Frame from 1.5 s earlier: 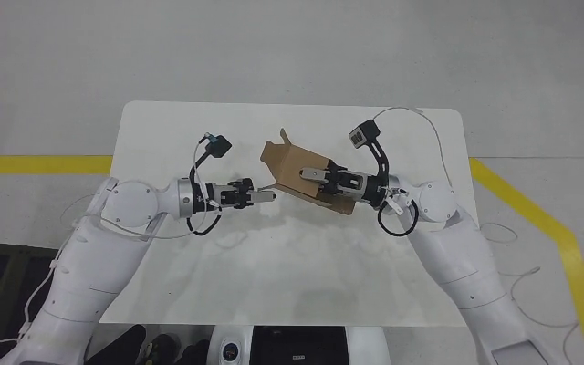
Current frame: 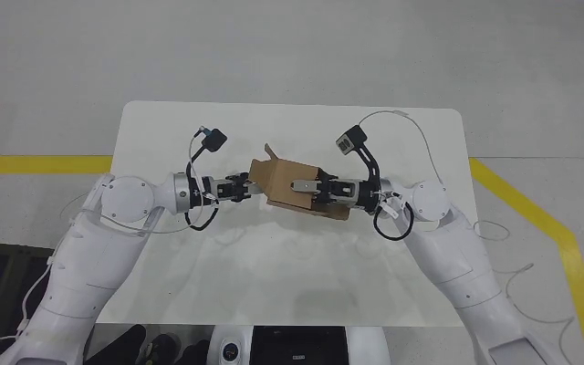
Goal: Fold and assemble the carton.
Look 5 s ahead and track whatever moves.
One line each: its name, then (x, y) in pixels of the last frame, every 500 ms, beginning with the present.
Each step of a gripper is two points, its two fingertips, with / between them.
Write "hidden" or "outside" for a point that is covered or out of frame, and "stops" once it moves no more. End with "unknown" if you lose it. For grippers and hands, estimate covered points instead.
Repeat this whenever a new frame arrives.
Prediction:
brown cardboard carton: (296, 186) (294, 196) (293, 206) (293, 204) (291, 204) (288, 204) (292, 203) (297, 200) (297, 200) (301, 203) (301, 203)
robot's left gripper: (250, 185)/(270, 187) (232, 173)/(253, 170) (238, 174)/(255, 172) (246, 187)/(262, 190) (253, 194)/(269, 199) (255, 193)/(271, 198) (247, 188)/(263, 191) (242, 192)/(257, 194) (251, 195)/(268, 200) (239, 184)/(255, 185) (245, 182)/(264, 188)
robot's right gripper: (291, 185)/(291, 185) (290, 209)/(290, 209) (286, 209)/(285, 210) (288, 202)/(288, 202) (285, 201)/(285, 202) (282, 204)/(282, 204) (289, 200)/(289, 200) (293, 197)/(293, 197) (288, 199)/(288, 199) (299, 195)/(299, 195) (293, 202)/(293, 202)

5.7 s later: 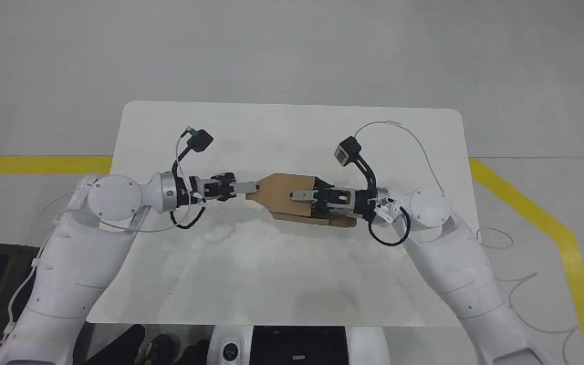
brown cardboard carton: (298, 199) (296, 195) (300, 193) (301, 195) (301, 197) (303, 202) (307, 215) (308, 221) (305, 219) (301, 219) (295, 224)
robot's left gripper: (234, 185)/(256, 186) (231, 184)/(252, 183) (244, 193)/(264, 193) (248, 196)/(267, 194) (249, 190)/(264, 183) (243, 191)/(257, 185) (237, 189)/(247, 185) (247, 197)/(258, 202) (251, 199)/(265, 204) (250, 201)/(263, 207) (256, 203)/(268, 210)
robot's right gripper: (290, 195)/(290, 195) (287, 192)/(287, 192) (287, 188)/(287, 188) (284, 188)/(283, 188) (279, 192)/(279, 192) (291, 198)/(291, 198) (301, 213)/(300, 213) (300, 224)/(300, 224) (295, 224)/(295, 224) (292, 222)/(292, 222) (279, 228)/(279, 228)

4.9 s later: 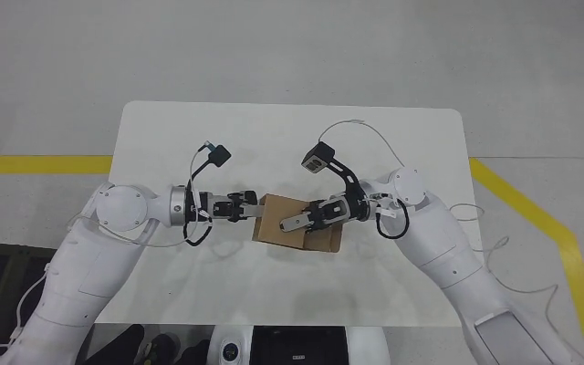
brown cardboard carton: (295, 224) (297, 224) (296, 231) (290, 221) (284, 211) (284, 211) (284, 211) (284, 210) stops
robot's left gripper: (256, 203)/(268, 210) (244, 195)/(258, 200) (222, 168)/(239, 184) (204, 163)/(227, 191) (201, 162)/(224, 202) (221, 174)/(239, 231) (246, 193)/(263, 252) (244, 181)/(264, 234) (243, 171)/(259, 225) (256, 170)/(264, 226) (258, 170)/(266, 226)
robot's right gripper: (281, 227)/(281, 227) (283, 227)/(283, 227) (278, 232)/(278, 232) (270, 223)/(271, 223) (271, 196)/(280, 206) (298, 175)/(301, 188) (323, 169)/(319, 177) (332, 177)/(326, 184) (323, 178)/(321, 185) (322, 178)/(320, 185) (317, 206)/(317, 206)

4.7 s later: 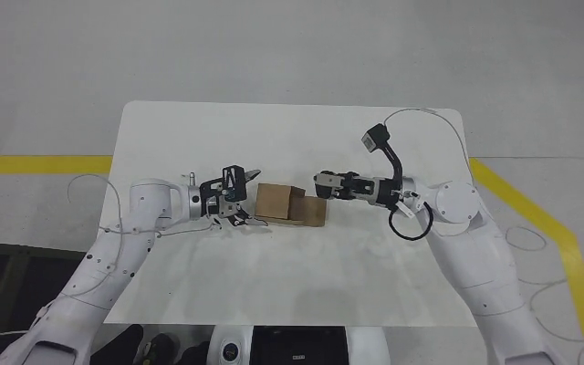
robot's left gripper: (258, 170)/(265, 226) (259, 170)/(266, 226) (262, 172)/(268, 228) (267, 175)/(271, 231) stops
robot's right gripper: (317, 179)/(316, 184) (314, 229)/(314, 229) (303, 227)/(303, 227) (297, 219)/(298, 219) (291, 219)/(291, 219) (281, 212)/(281, 212) (280, 213)/(281, 213) (301, 228)/(302, 228) (312, 208)/(312, 208) (296, 219)/(296, 219) (289, 226)/(290, 226)

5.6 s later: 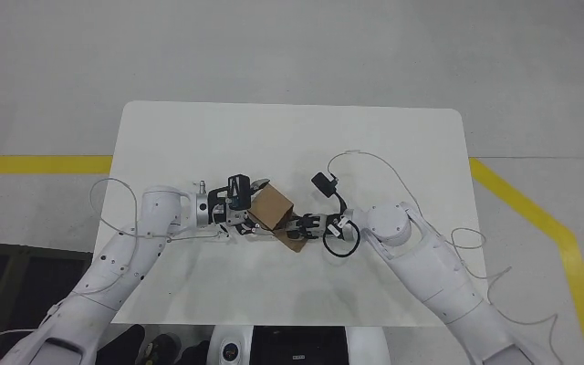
robot's right gripper: (285, 227)/(285, 227) (281, 220)/(282, 220) (288, 222)/(288, 222) (281, 227)/(281, 227) (275, 222)/(275, 222) (275, 215)/(275, 215) (271, 213)/(272, 213) (285, 217)/(286, 217) (306, 233)/(314, 236) (310, 241)/(319, 245) (300, 234)/(310, 240)

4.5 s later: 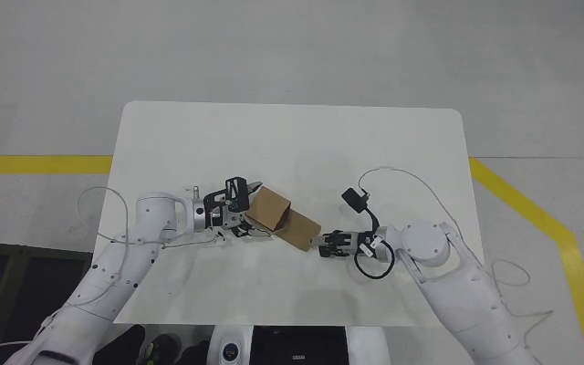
robot's right gripper: (310, 241)/(319, 245) (300, 234)/(310, 240) (291, 220)/(298, 226) (283, 216)/(292, 222) (281, 209)/(292, 218) (281, 204)/(295, 217) (281, 200)/(290, 211) (282, 205)/(288, 213) (280, 215)/(286, 221) (281, 225)/(288, 230) (281, 227)/(287, 232)

